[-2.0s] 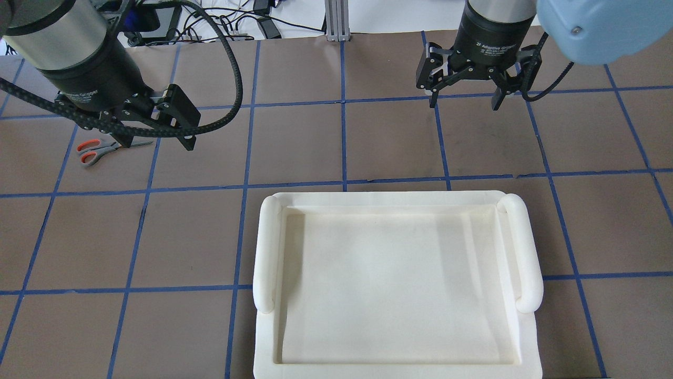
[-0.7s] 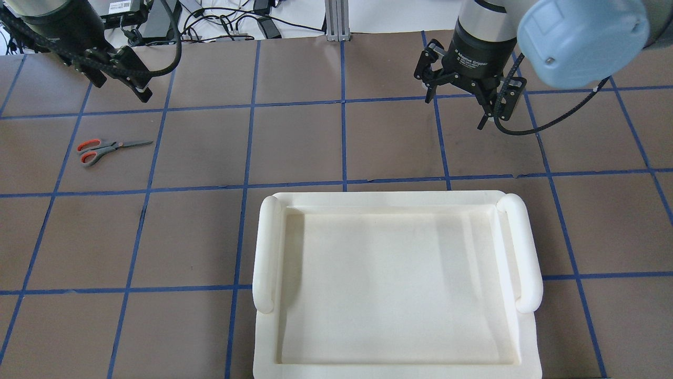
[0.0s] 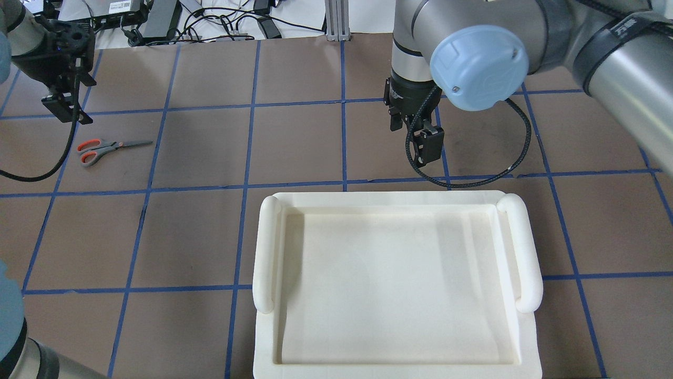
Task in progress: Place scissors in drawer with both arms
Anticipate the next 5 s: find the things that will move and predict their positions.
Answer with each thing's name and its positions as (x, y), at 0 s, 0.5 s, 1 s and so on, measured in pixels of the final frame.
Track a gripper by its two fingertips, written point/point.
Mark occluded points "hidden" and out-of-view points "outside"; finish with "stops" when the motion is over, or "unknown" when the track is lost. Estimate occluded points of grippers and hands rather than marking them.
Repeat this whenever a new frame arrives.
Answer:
robot's left gripper: (94, 89)/(91, 123) (101, 114)/(84, 144) (106, 125)/(90, 153) (115, 129)/(103, 157) (115, 133)/(105, 160) (117, 136)/(107, 163) (118, 139)/(109, 162) (115, 144)/(111, 155) (112, 143)/(109, 152) (113, 138)/(106, 157) (112, 139)/(104, 160)
robot's right gripper: (398, 131)/(420, 165) (375, 156)/(384, 189) (368, 168)/(373, 199) (370, 176)/(375, 207) (372, 182)/(376, 211) (373, 184)/(377, 213) (373, 189)/(377, 217) (372, 190)/(377, 217) (368, 178)/(374, 207) (366, 167)/(375, 196) (365, 155)/(374, 183)

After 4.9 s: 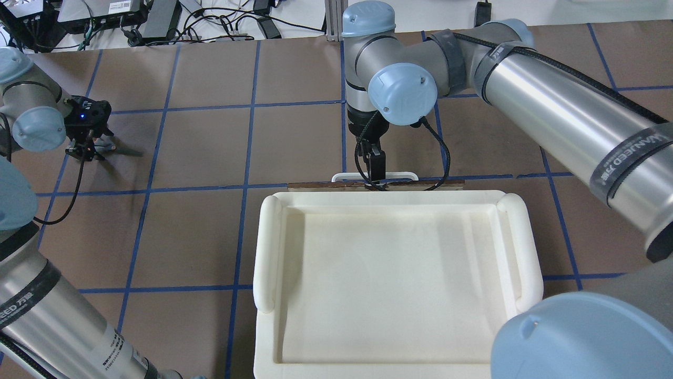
orange-handled scissors: (101, 147) (100, 147) (100, 146) (101, 143) (101, 134) (101, 114) (109, 102) (119, 101) (135, 102) (151, 104) (172, 106)
wooden drawer with white handle: (376, 222) (376, 213) (377, 205) (377, 197) (378, 190) (379, 185) (379, 181) (379, 177) stops
robot's left gripper: (113, 137)/(105, 159) (110, 142)/(104, 159) (110, 144)/(105, 157) (110, 144)/(106, 155) (111, 134)/(107, 144) (110, 112)/(105, 124) (117, 95)/(111, 109) (134, 97)/(126, 113) (164, 98)/(156, 114) (166, 98)/(158, 115) (183, 100)/(176, 117)
robot's right gripper: (365, 157)/(375, 186) (364, 147)/(373, 176) (365, 139)/(376, 167) (364, 129)/(374, 157) (364, 124)/(376, 151) (366, 121)/(378, 148) (367, 115)/(379, 142) (366, 112)/(379, 139) (366, 112)/(379, 138) (370, 99)/(385, 127) (380, 74)/(413, 100)

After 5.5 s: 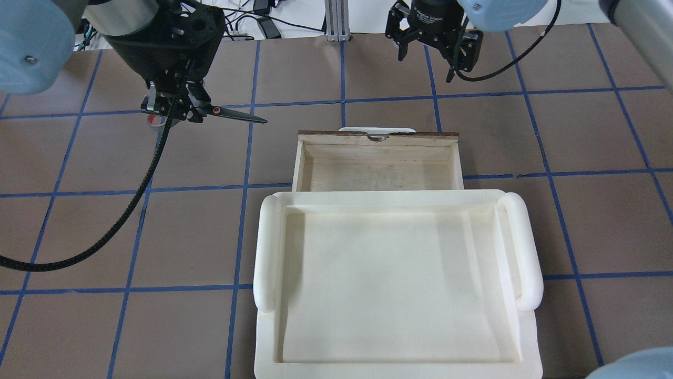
orange-handled scissors: (196, 111) (250, 122) (304, 133) (330, 140) (339, 154) (344, 173) (348, 177) (354, 185) (356, 188) (356, 191) (356, 194)
robot's left gripper: (214, 107)/(208, 124) (273, 117)/(270, 134) (311, 125)/(309, 140) (345, 139)/(343, 154) (350, 158)/(348, 172) (351, 168)/(349, 182) (355, 175)/(352, 189) (359, 180)/(357, 194) (360, 183)/(358, 197) (362, 189)/(360, 203) (362, 192)/(359, 205)
robot's right gripper: (417, 53)/(464, 70) (442, 42)/(498, 47) (474, 38)/(533, 42) (480, 40)/(538, 44) (479, 44)/(538, 49) (480, 50)/(538, 55) (479, 53)/(538, 57) (480, 61)/(538, 66) (480, 62)/(538, 66) (476, 71)/(534, 75) (470, 78)/(529, 81)

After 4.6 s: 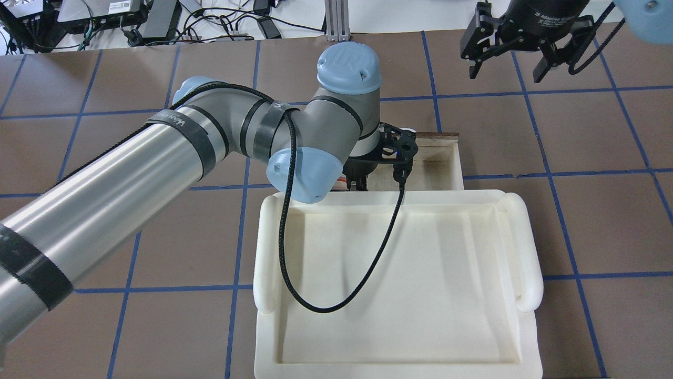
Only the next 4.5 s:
robot's left gripper: (362, 190)/(360, 203) (362, 192)/(359, 206) (362, 192)/(359, 206) (362, 192)/(359, 206) (365, 178)/(361, 204) (366, 141)/(364, 171) (282, 108)/(289, 138) (168, 96)/(196, 117) (133, 120)/(185, 130) (138, 133)/(194, 130)
robot's right gripper: (474, 73)/(533, 77) (467, 80)/(526, 83) (463, 84)/(522, 86) stops

